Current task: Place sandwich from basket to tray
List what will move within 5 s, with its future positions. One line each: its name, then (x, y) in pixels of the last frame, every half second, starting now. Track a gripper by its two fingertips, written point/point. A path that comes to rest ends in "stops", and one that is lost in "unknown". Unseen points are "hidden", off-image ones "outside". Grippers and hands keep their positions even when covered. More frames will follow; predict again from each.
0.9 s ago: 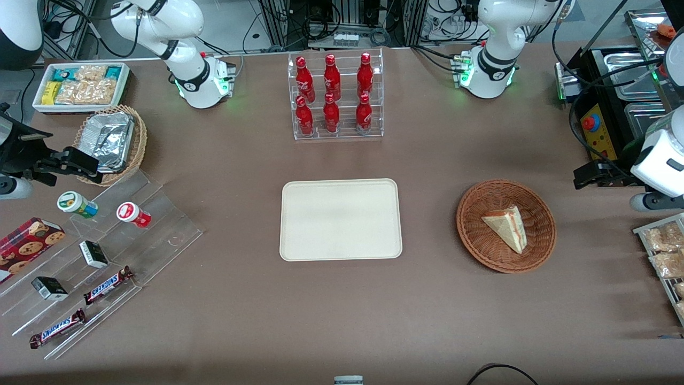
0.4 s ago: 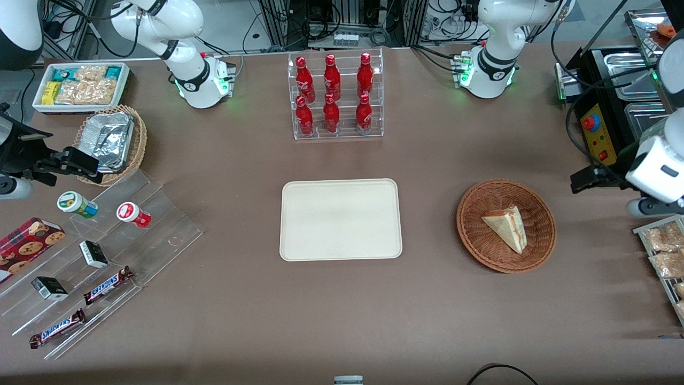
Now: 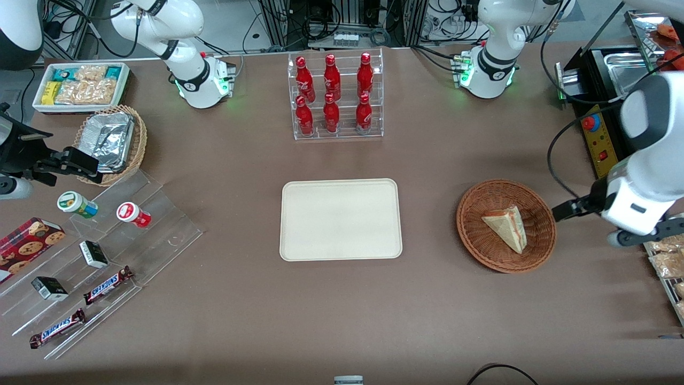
triangular sandwich: (508, 227) (508, 227) (508, 227) (508, 227) (506, 226) (498, 221) (487, 216) (412, 219) (364, 223) (349, 225) (341, 227)
gripper: (557, 218)/(594, 208) (532, 233)/(559, 216) (511, 234)/(534, 217) (505, 229)/(526, 211) (501, 228)/(520, 212) (509, 225)/(516, 219) (488, 209)/(493, 206) (398, 199)/(403, 198) (353, 210)/(358, 210) (340, 214)/(345, 214) (337, 214)/(341, 214)

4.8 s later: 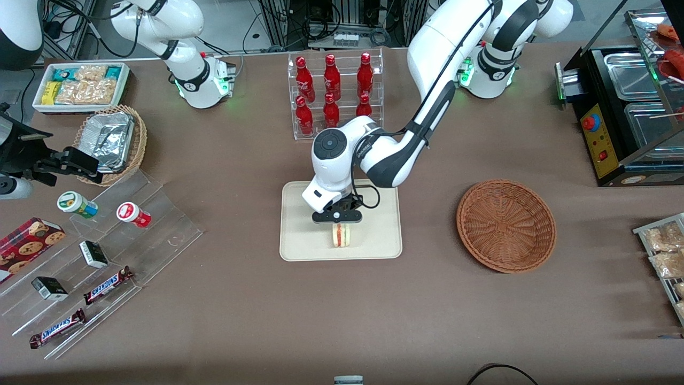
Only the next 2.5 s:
gripper: (338, 214)/(343, 214) (337, 218)/(345, 217) (324, 221)/(352, 220) (372, 207)/(409, 199) (465, 190)/(508, 181) (555, 174)/(601, 171)

